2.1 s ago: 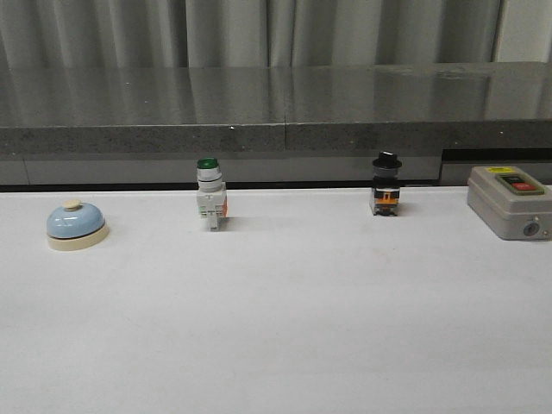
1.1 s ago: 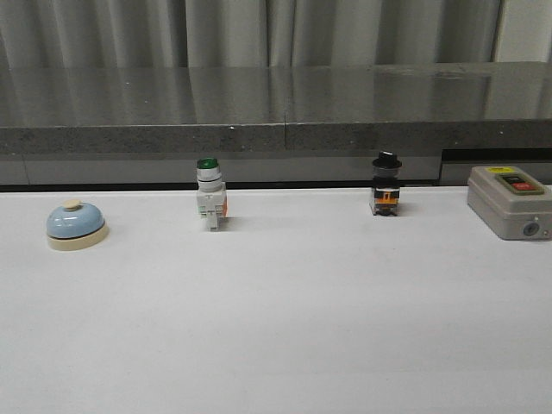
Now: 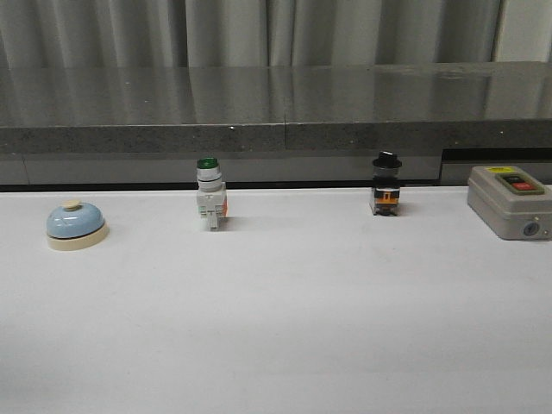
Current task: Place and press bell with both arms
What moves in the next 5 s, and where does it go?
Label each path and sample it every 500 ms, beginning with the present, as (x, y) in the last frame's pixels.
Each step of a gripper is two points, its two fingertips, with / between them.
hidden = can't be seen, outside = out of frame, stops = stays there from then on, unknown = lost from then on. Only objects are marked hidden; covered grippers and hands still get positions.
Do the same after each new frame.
blue bell with cream base: (77, 226) (77, 226) (77, 226) (77, 226) (77, 226) (73, 220) (69, 213) (112, 184) (244, 200) (273, 270) (273, 280)
robot's left gripper: outside outside outside/(12, 113) (34, 158)/(93, 160) (55, 209)/(110, 212) (60, 232)/(111, 236) (61, 228)/(101, 231) (85, 160)/(128, 165) (236, 202)/(279, 216) (261, 271)/(302, 291) (248, 280)/(301, 308)

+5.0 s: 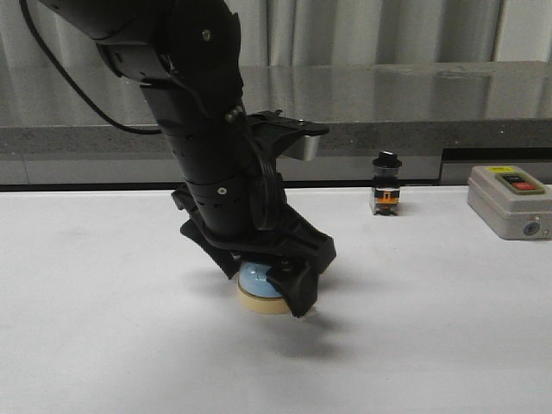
robot's left gripper: (248, 280)/(301, 308) (159, 170)/(214, 182) outside outside outside outside outside outside stops

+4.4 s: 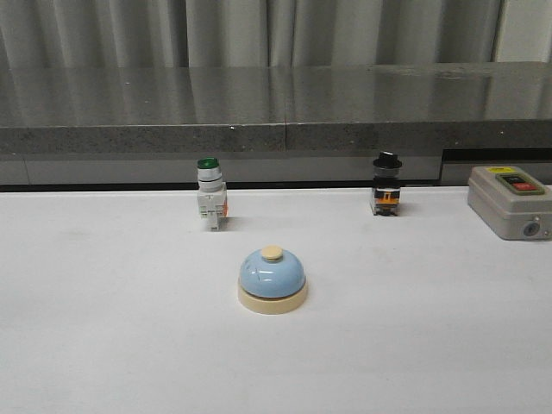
robot's right gripper: outside outside outside outside outside (380, 144)/(380, 144) (291, 222)/(291, 222) (276, 236)/(276, 236) (274, 246)/(274, 246) (280, 170)/(280, 170) (460, 64)/(460, 64)

